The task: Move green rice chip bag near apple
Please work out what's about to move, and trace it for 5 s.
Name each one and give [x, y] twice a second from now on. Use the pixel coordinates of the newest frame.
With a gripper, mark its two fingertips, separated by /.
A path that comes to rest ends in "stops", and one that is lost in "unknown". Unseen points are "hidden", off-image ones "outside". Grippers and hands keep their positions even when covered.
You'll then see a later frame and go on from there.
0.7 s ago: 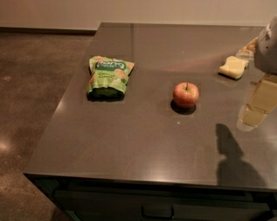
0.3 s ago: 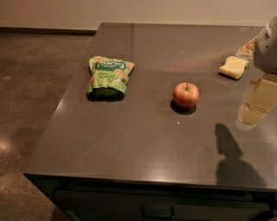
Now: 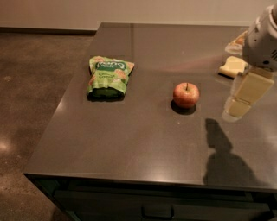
green rice chip bag: [109, 77] [109, 77] [109, 77] [109, 77] [109, 77] [109, 77] [109, 77] [109, 75] [109, 73] [110, 70] [120, 68]
robot gripper: [229, 118]/[228, 49] [193, 107]/[197, 43] [165, 101]/[172, 42] [142, 97]/[149, 43] [123, 97]/[131, 45] [111, 98]/[119, 48] [107, 100]/[114, 51] [109, 94]/[114, 60] [112, 88]/[115, 67] [118, 81]/[120, 71] [130, 74]/[131, 67]

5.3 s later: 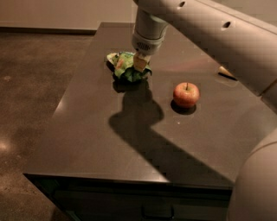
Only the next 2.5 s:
green rice chip bag: [130, 66] [143, 66] [152, 67] [158, 68] [161, 69] [164, 70]
robot gripper: [139, 71]/[140, 64] [151, 70]/[152, 63] [160, 71]/[161, 65] [166, 73]/[168, 62] [167, 77]/[173, 53] [168, 81]/[177, 44]

